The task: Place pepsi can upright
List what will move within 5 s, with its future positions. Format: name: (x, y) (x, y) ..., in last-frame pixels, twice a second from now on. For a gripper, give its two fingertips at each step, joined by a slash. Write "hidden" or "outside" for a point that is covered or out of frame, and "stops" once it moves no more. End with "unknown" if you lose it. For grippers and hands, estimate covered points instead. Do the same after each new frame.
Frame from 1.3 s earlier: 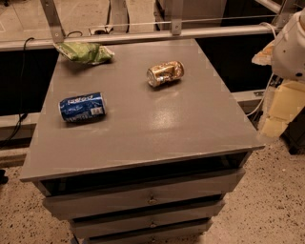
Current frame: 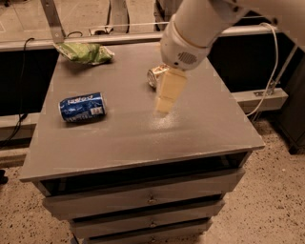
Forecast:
blue pepsi can: (82, 108) (82, 108) (82, 108) (82, 108) (82, 108) (83, 107) (84, 105) (98, 90) (112, 78) (125, 71) (136, 76)
robot gripper: (161, 115)/(157, 48) (119, 121)/(119, 56) (86, 129)/(90, 68) (72, 133)/(77, 75) (68, 136)/(73, 82) (68, 131)/(71, 91) (70, 122)/(71, 98) (80, 102)/(85, 81) (93, 85)/(100, 66) (107, 75)/(115, 55) (121, 78)/(126, 59)

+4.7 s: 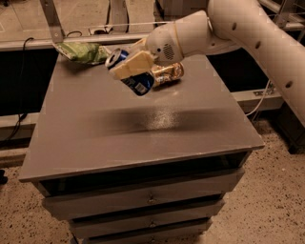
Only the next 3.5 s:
blue pepsi can: (130, 72) (139, 78) (144, 85) (147, 92) (150, 97) (151, 96) stops
robot gripper: (112, 75)/(119, 55) (125, 80)/(129, 61) (132, 86)/(136, 68) (137, 93)/(140, 75) (142, 99)/(144, 81) (142, 100)/(145, 82) (160, 104)/(162, 79) (187, 109)/(186, 73)

